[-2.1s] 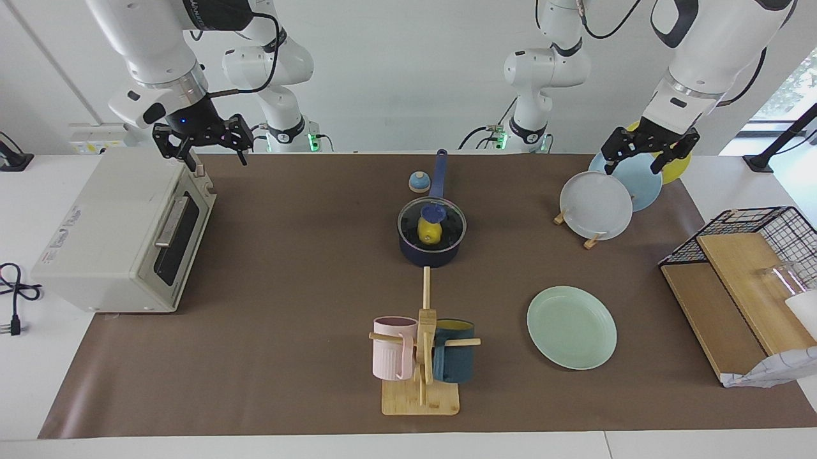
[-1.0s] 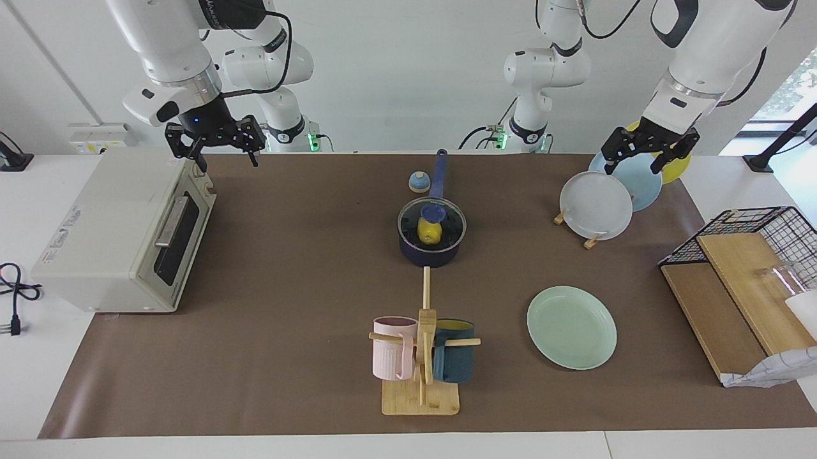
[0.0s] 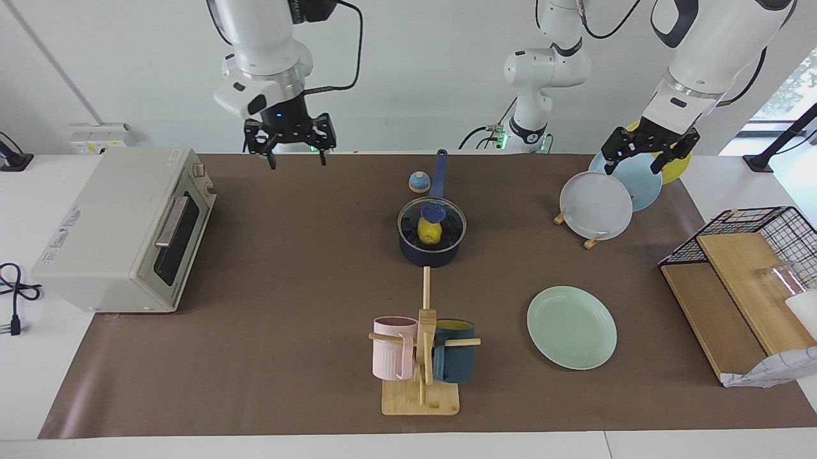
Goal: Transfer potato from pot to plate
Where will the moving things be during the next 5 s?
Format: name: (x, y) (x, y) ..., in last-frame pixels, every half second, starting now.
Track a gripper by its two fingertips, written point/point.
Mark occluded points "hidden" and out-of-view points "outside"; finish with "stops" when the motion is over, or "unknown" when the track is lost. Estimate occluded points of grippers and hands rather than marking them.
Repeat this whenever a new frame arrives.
glass lid with blue knob: (431, 223) (431, 223) (431, 223) (431, 223) (431, 223) (431, 222) (429, 221) (399, 228) (333, 247) (280, 262) (265, 265)
robot's left gripper: (611, 172)/(654, 170) (611, 172)/(654, 170) (611, 172)/(654, 170) (611, 172)/(654, 170) (611, 172)/(654, 170) (611, 172)/(654, 170) (611, 172)/(654, 170) (611, 172)/(654, 170) (608, 170)/(651, 169) (595, 167)/(638, 167) (525, 171)/(567, 170)
robot's right gripper: (268, 167)/(314, 163) (401, 196)/(442, 195) (425, 215)/(462, 213) (416, 221)/(451, 220) (413, 219)/(448, 218) (413, 217)/(447, 217) (419, 217)/(443, 217) (400, 215)/(426, 214) (314, 242)/(342, 238) (251, 264)/(278, 257) (249, 262)/(274, 256)

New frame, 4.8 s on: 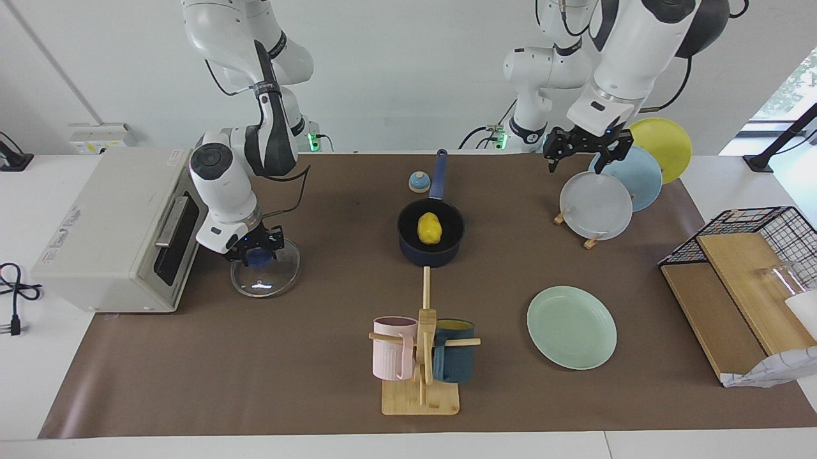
yellow potato: (430, 228) (430, 228) (430, 228) (430, 228) (430, 228) (430, 228) (426, 229) (426, 230) (441, 224) (506, 240) (556, 268)
robot's left gripper: (553, 170)/(596, 171) (463, 178)/(501, 176) (423, 211)/(457, 208) (414, 219)/(447, 215) (409, 223)/(441, 218) (407, 224)/(439, 219) (410, 224)/(432, 221) (412, 224)/(429, 221) (429, 219)/(448, 215) (481, 221)/(502, 218) (557, 273)/(578, 273)
robot's right gripper: (247, 264)/(273, 258) (251, 258)/(275, 251) (243, 259)/(278, 250) (220, 245)/(261, 236) (192, 190)/(240, 184) (190, 181)/(238, 178) (189, 184)/(236, 181) stops

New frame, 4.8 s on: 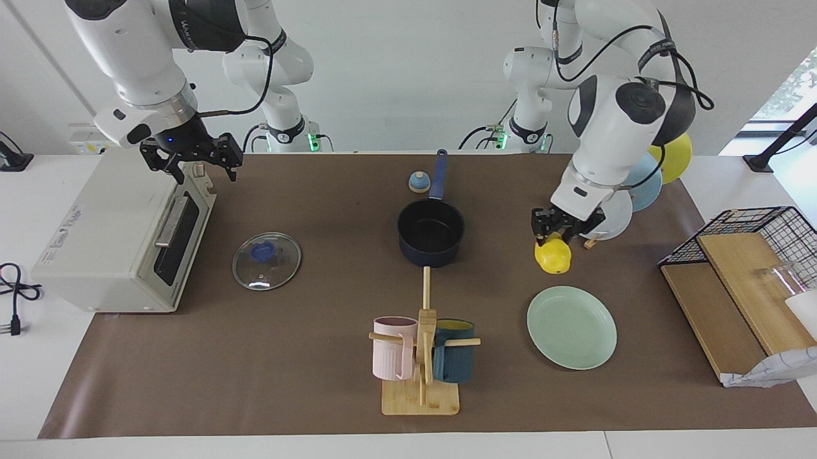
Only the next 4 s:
yellow potato: (553, 255) (559, 283) (566, 311) stops
robot's left gripper: (539, 243)/(560, 242) (563, 297)/(584, 297) (556, 304)/(577, 305) (555, 302)/(586, 304) (585, 276)/(625, 275) (614, 197)/(658, 195) (606, 171)/(648, 167) (603, 166)/(645, 163) (597, 168)/(638, 165)

